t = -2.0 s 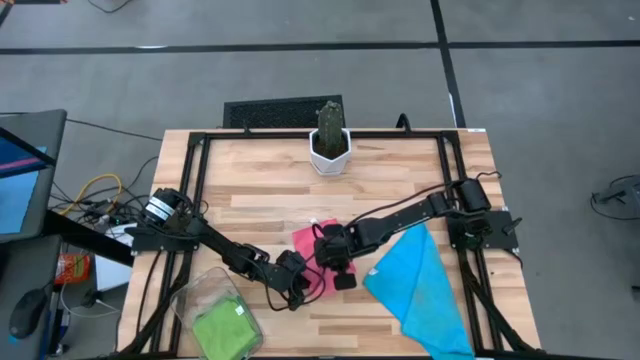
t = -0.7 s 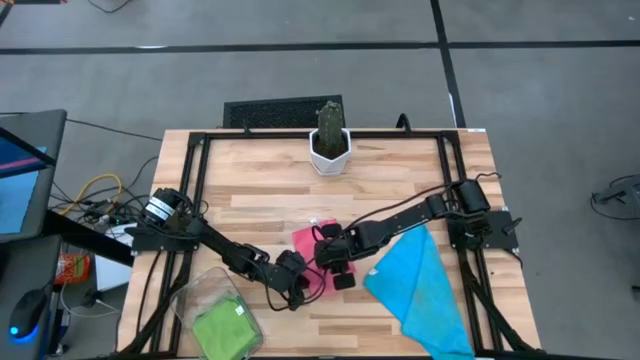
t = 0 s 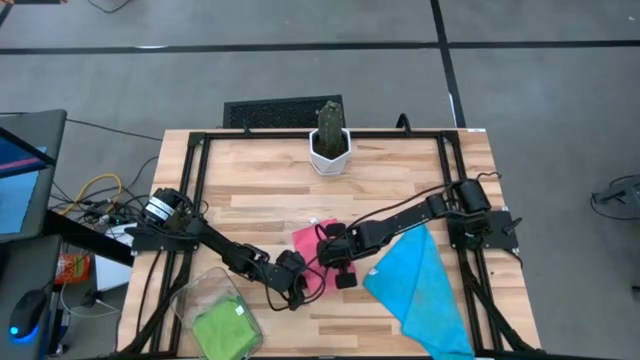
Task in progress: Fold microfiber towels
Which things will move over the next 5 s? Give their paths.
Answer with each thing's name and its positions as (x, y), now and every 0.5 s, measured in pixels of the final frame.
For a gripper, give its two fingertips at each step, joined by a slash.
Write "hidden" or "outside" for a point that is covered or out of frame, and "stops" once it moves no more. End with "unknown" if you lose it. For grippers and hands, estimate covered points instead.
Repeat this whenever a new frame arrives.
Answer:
robot's left gripper: (311, 286)/(311, 286) (311, 286)/(311, 286) (312, 288)/(312, 288) (301, 287)/(301, 287) (308, 282)/(308, 282) (308, 280)/(308, 280) (307, 277)/(307, 277) (308, 275)/(308, 275) (310, 272)/(310, 272) (312, 273)/(312, 273) (317, 279)/(317, 279)
robot's right gripper: (331, 262)/(331, 261) (337, 259)/(337, 258) (330, 262)/(330, 257) (333, 264)/(332, 254) (330, 269)/(329, 260) (329, 272)/(328, 263) (328, 256)/(328, 254) (336, 257)/(336, 255) (341, 260)/(340, 257) (342, 262)/(342, 252) (340, 269)/(342, 258)

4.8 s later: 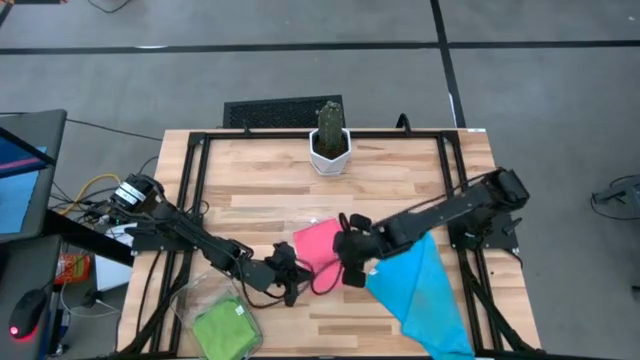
robot's left gripper: (315, 275)/(315, 275) (318, 265)/(318, 265) (320, 258)/(320, 258) (319, 274)/(319, 274) (312, 272)/(312, 272) (310, 269)/(310, 269) (309, 268)/(309, 268) (307, 266)/(307, 266) (311, 269)/(311, 269) (310, 260)/(310, 260) (307, 263)/(307, 263)
robot's right gripper: (340, 260)/(342, 247) (341, 272)/(343, 263) (343, 271)/(345, 263) (335, 271)/(337, 263) (335, 260)/(337, 253) (333, 254)/(336, 246) (335, 277)/(338, 269) (346, 273)/(348, 267) (340, 269)/(341, 263) (334, 261)/(335, 256) (334, 256)/(336, 251)

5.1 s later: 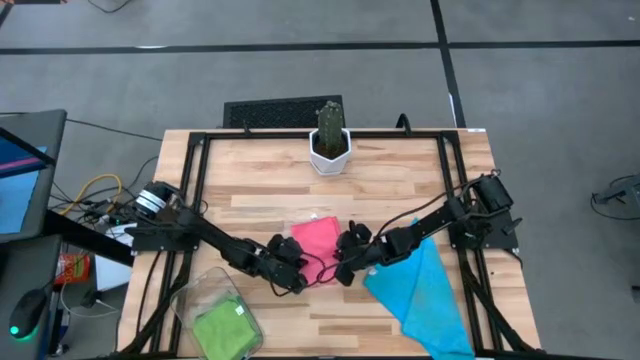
robot's left gripper: (307, 262)/(307, 262) (311, 274)/(311, 274) (309, 274)/(309, 274) (311, 268)/(311, 268) (309, 271)/(309, 271) (310, 272)/(310, 272) (315, 273)/(315, 273) (310, 297)/(310, 297) (312, 288)/(312, 288) (305, 290)/(305, 290) (302, 270)/(302, 270)
robot's right gripper: (333, 256)/(336, 252) (333, 256)/(336, 251) (335, 258)/(337, 253) (335, 258)/(337, 253) (329, 257)/(331, 252) (325, 274)/(327, 270) stops

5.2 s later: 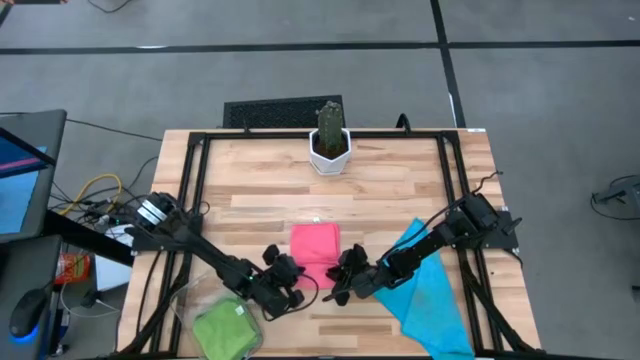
pink microfiber towel: (315, 256) (314, 256) (313, 256) (313, 256) (313, 256) (314, 256) (319, 257) (322, 261) (323, 266) (323, 271) (322, 276)
robot's left gripper: (305, 269)/(305, 269) (296, 261)/(296, 261) (304, 262)/(304, 262) (294, 234)/(297, 236) (288, 222)/(296, 227) (286, 224)/(293, 229) (296, 230)/(298, 232) (310, 243)/(310, 243) (309, 255)/(309, 255) (309, 257)/(309, 258) (306, 260)/(306, 260)
robot's right gripper: (327, 275)/(329, 270) (327, 275)/(330, 270) (325, 272)/(328, 268) (335, 235)/(342, 229) (330, 234)/(338, 227) (329, 232)/(336, 226) (334, 229)/(335, 228) (340, 233)/(340, 233) (341, 243)/(342, 242) (343, 255)/(344, 254) (341, 259)/(342, 257)

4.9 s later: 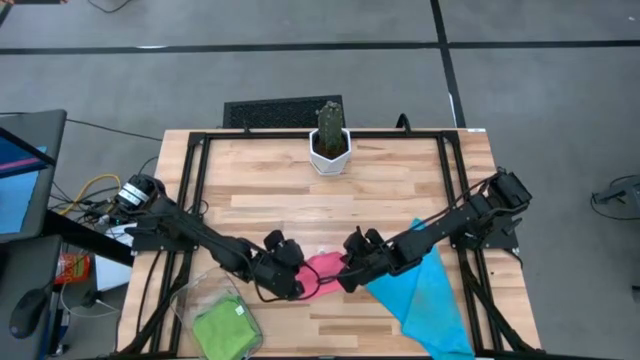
robot's left gripper: (306, 262)/(306, 262) (310, 270)/(310, 270) (311, 283)/(311, 283) (312, 295)/(312, 295) (314, 300)/(314, 301) (316, 299)/(316, 314) (310, 294)/(312, 304) (312, 302)/(313, 309) (310, 305)/(311, 313) (313, 298)/(314, 305) (311, 300)/(311, 307)
robot's right gripper: (341, 259)/(342, 257) (340, 266)/(342, 263) (341, 272)/(343, 269) (341, 272)/(343, 268) (332, 277)/(333, 273) (336, 291)/(337, 287) (338, 296)/(339, 292) (335, 295)/(337, 291) (332, 287)/(333, 283) (344, 280)/(348, 273) (336, 277)/(345, 265)

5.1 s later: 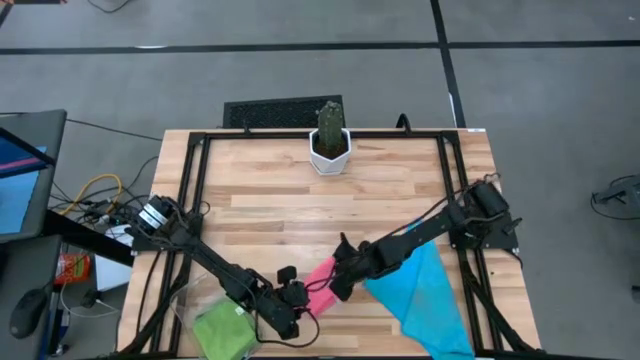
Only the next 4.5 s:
pink microfiber towel: (321, 286) (320, 286) (321, 286) (321, 286) (321, 286) (322, 285) (327, 278) (315, 292) (280, 328) (237, 349)
robot's left gripper: (310, 300)/(310, 308) (304, 285)/(306, 294) (297, 297)/(308, 306) (298, 307)/(312, 309) (299, 306)/(313, 306) (306, 300)/(315, 299) (312, 288)/(312, 288) (311, 294)/(311, 294) (267, 334)/(267, 334) (211, 342)/(211, 342)
robot's right gripper: (336, 279)/(346, 267) (331, 274)/(341, 261) (356, 261)/(366, 248) (357, 265)/(368, 252) (356, 265)/(366, 251) (355, 265)/(366, 253) (358, 270)/(369, 258) (372, 260)/(383, 248) (369, 258)/(380, 246) (367, 254)/(378, 243)

